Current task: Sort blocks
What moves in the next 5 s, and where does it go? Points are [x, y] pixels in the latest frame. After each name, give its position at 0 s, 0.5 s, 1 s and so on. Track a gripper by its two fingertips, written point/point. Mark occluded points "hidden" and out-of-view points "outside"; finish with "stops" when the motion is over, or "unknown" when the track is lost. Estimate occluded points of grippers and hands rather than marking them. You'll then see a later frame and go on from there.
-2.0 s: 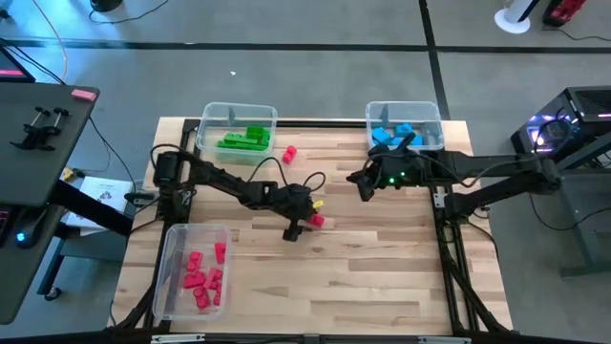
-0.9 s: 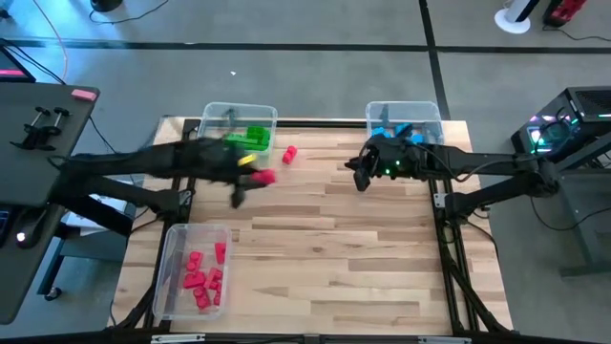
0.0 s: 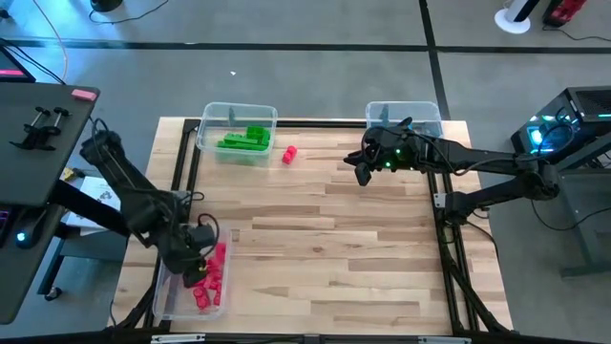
red toy block: [289, 154] [289, 154] [289, 154] [289, 154] [291, 156] [296, 165] [310, 195] [320, 216] [323, 220] stops
robot's left gripper: [203, 264]/[206, 273] [236, 231]/[239, 244] [308, 164]/[311, 175] [284, 152]/[284, 152] [284, 145]/[284, 145] [288, 151]/[288, 151] [305, 185]/[305, 185] [313, 209]/[313, 209] [323, 217]/[323, 217] [338, 210]/[338, 210] [308, 214]/[308, 214]
robot's right gripper: [347, 156]/[347, 156] [347, 157]/[347, 157] [345, 148]/[345, 148] [345, 143]/[345, 143] [345, 143]/[345, 143] [344, 148]/[344, 148] [343, 150]/[343, 150] [344, 149]/[344, 149] [361, 139]/[361, 139] [359, 141]/[359, 141] [351, 146]/[351, 146]

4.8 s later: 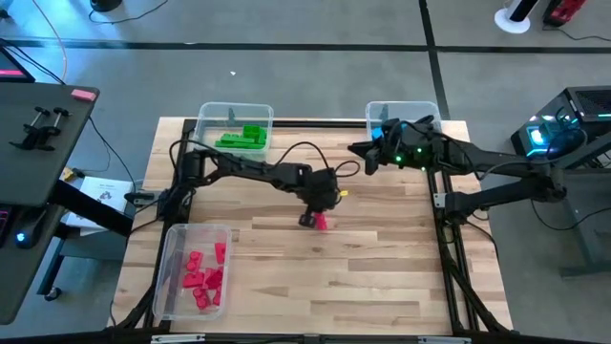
red toy block: [320, 221] [319, 222] [317, 224] [316, 226] [317, 226] [307, 200] [268, 202] [225, 228] [199, 247] [207, 254] [209, 256]
robot's left gripper: [328, 211]/[328, 211] [300, 213]/[300, 213] [319, 209]/[318, 209] [327, 220]/[321, 233] [323, 221]/[317, 234] [320, 208]/[319, 213] [268, 194]/[268, 200] [236, 217]/[237, 222] [196, 246]/[195, 253] [196, 249]/[191, 262] [255, 182]/[256, 188]
robot's right gripper: [352, 145]/[352, 145] [351, 146]/[351, 146] [350, 151]/[350, 151] [350, 152]/[350, 152] [350, 152]/[350, 152] [351, 154]/[351, 154] [353, 148]/[353, 148] [350, 157]/[350, 157] [346, 181]/[346, 181] [342, 202]/[342, 202] [343, 192]/[343, 192]

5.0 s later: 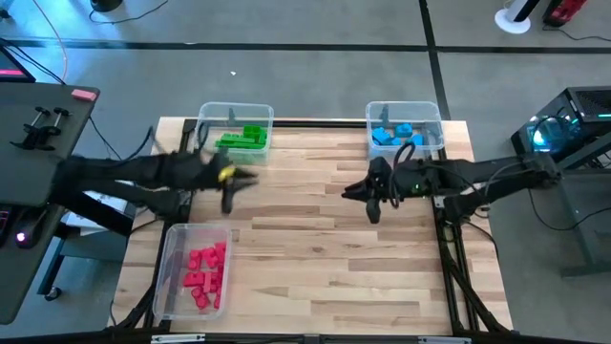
robot's left gripper: [255, 182]/[256, 188] [252, 157]/[252, 157] [238, 159]/[238, 159] [231, 160]/[231, 160] [229, 178]/[229, 178] [241, 188]/[241, 188] stops
robot's right gripper: [343, 192]/[343, 192] [377, 174]/[377, 174] [383, 164]/[383, 164] [372, 163]/[372, 163] [373, 162]/[373, 162] [374, 169]/[374, 169] [379, 178]/[379, 178] [392, 182]/[392, 182] [379, 202]/[379, 202] [377, 211]/[377, 211] [386, 201]/[386, 201]

